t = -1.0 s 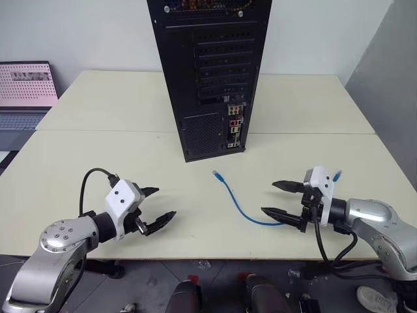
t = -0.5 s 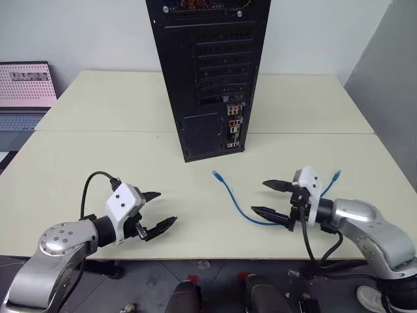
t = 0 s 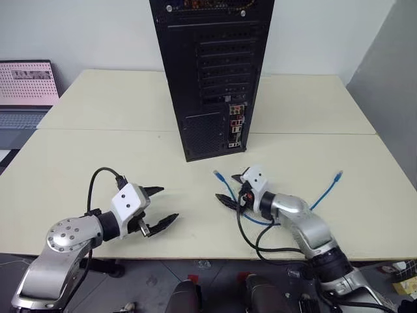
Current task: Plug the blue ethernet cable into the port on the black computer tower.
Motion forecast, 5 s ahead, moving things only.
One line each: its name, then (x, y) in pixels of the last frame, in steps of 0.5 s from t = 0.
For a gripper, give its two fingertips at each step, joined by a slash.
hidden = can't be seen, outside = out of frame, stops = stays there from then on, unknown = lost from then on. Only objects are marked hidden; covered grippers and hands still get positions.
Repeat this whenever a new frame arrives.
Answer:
blue ethernet cable: (275, 215) (280, 213) (287, 210) (286, 210) (284, 209) (286, 211) (290, 213) (292, 215) (292, 215) (293, 215) (291, 211)
left gripper: (164, 188)/(179, 214) (175, 188)/(187, 214) (186, 188)/(196, 216) (197, 194)/(203, 215) (208, 199)/(210, 215) (213, 198)/(212, 209) (218, 195)/(215, 205) (222, 192)/(217, 202) (223, 190)/(218, 201) (223, 188)/(219, 199) (206, 175)/(212, 189)
right gripper: (231, 176)/(216, 194) (231, 185)/(222, 196) (229, 196)/(229, 199) (229, 200)/(229, 203) (229, 204)/(229, 208) (232, 199)/(229, 208) (235, 192)/(230, 207) (234, 188)/(225, 207) (229, 190)/(224, 203) (225, 192)/(223, 199) (226, 182)/(225, 186)

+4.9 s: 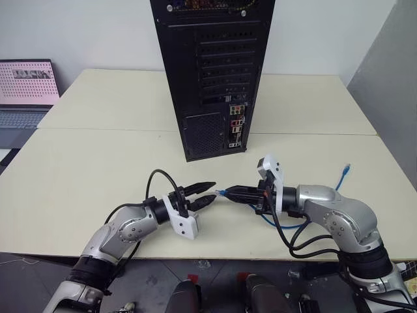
blue ethernet cable: (293, 215) (286, 198) (284, 187) (283, 186) (282, 185) (282, 185) (279, 185) (275, 183) (272, 182) stops
left gripper: (216, 183)/(216, 195) (169, 145)/(192, 164) (177, 142)/(200, 159) (180, 139)/(202, 157) (181, 137)/(203, 156) (181, 137)/(203, 156) (181, 137)/(203, 155) (179, 137)/(201, 156) stops
right gripper: (225, 190)/(224, 194) (229, 149)/(228, 153) (239, 130)/(238, 134) (239, 128)/(237, 131) (237, 126)/(236, 129) (237, 125)/(236, 129) (236, 125)/(234, 128) (232, 124)/(231, 127) (229, 123)/(228, 127) (228, 123)/(226, 127) (229, 123)/(224, 128)

